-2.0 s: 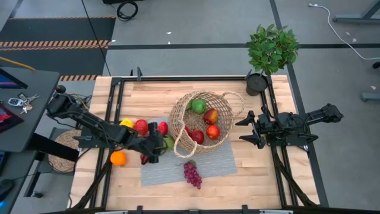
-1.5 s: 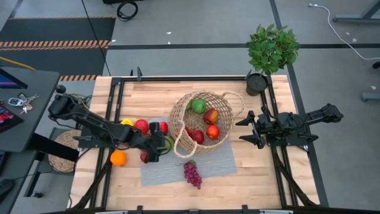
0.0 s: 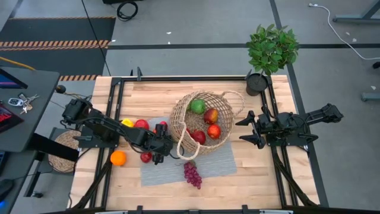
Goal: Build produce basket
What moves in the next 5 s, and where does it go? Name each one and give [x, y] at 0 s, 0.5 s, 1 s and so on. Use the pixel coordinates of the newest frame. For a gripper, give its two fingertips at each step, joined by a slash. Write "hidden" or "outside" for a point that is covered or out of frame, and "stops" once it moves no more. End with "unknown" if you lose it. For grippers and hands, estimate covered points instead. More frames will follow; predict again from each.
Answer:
green pear: [167, 143] [166, 144] [166, 141] [164, 130] [158, 104] [175, 95] [191, 100] [204, 105] [212, 111] [211, 114] [211, 116]
robot's left gripper: [169, 139]/[168, 150] [168, 140]/[168, 150] [166, 134]/[167, 146] [162, 121]/[164, 134] [149, 94]/[154, 108] [168, 86]/[176, 96] [184, 93]/[191, 102] [201, 96]/[208, 106] [210, 107]/[212, 119] [212, 115]/[208, 120] [212, 116]/[208, 121]

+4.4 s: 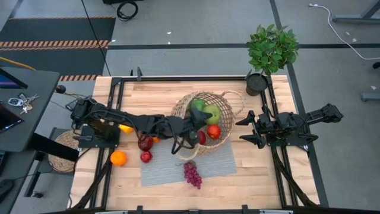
green pear: [211, 114] [210, 115] [213, 116] [216, 119] [216, 122] [214, 121] [212, 118] [210, 115] [209, 114] stops
robot's left gripper: [212, 114]/[209, 121] [213, 117]/[208, 121] [213, 114]/[210, 122] [215, 113]/[214, 126] [214, 113]/[214, 126] [212, 111]/[212, 123] [209, 111]/[210, 122] [207, 105]/[208, 115] [205, 102]/[206, 113] [204, 97]/[206, 108] [206, 92]/[210, 103]

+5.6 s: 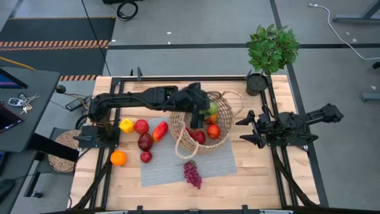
green pear: [210, 109] [207, 111] [205, 112] [202, 113] [199, 114] [196, 115] [193, 116] [190, 117] [187, 118] stops
robot's left gripper: [209, 101]/[210, 113] [211, 101]/[209, 112] [213, 104]/[208, 113] [207, 114]/[198, 120] [207, 113]/[197, 121] [206, 106]/[199, 116] [188, 98]/[186, 111] [162, 98]/[166, 111] [149, 113]/[156, 123] [159, 128]/[165, 136] [159, 127]/[165, 135]

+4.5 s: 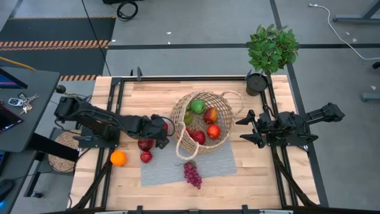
red-orange mango: [160, 131] [160, 131] [160, 131] [159, 131] [158, 125] [164, 104] [186, 96] [201, 104] [207, 114] [207, 110] [207, 114]
robot's left gripper: [159, 128]/[165, 136] [159, 127]/[165, 135] [157, 124]/[165, 134] [157, 127]/[164, 136] [156, 125]/[162, 132] [159, 98]/[167, 106] [186, 89]/[193, 99] [202, 96]/[205, 110] [210, 106]/[205, 114] [213, 107]/[206, 108] [214, 114]/[206, 111]

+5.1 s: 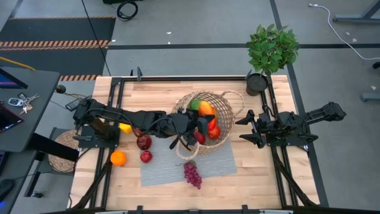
red-orange mango: [207, 115] [214, 105] [211, 101] [205, 115] [208, 118] [214, 117] [215, 116] [211, 120] [205, 122] [201, 124] [199, 124]
robot's left gripper: [214, 114]/[206, 111] [216, 95]/[216, 108] [215, 96]/[215, 109] [210, 113]/[206, 122] [211, 114]/[208, 123] [217, 115]/[217, 127] [218, 107]/[214, 117] [215, 115]/[206, 120] [217, 108]/[206, 116] [211, 92]/[208, 105] [175, 85]/[178, 101]

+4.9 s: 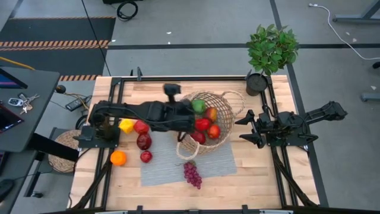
pinkish-red apple: [141, 127] hidden hidden [141, 127] hidden [141, 127] [142, 127] [142, 127] [144, 126] [154, 119] [164, 112]
robot's left gripper: [180, 85]/[183, 101] [159, 95]/[167, 109] [136, 119]/[145, 132] [125, 118]/[134, 125] [135, 122]/[144, 127] [138, 116]/[150, 123] [138, 122]/[150, 130] [139, 122]/[150, 131] [142, 122]/[152, 131] [144, 121]/[153, 130] [158, 110]/[166, 119]

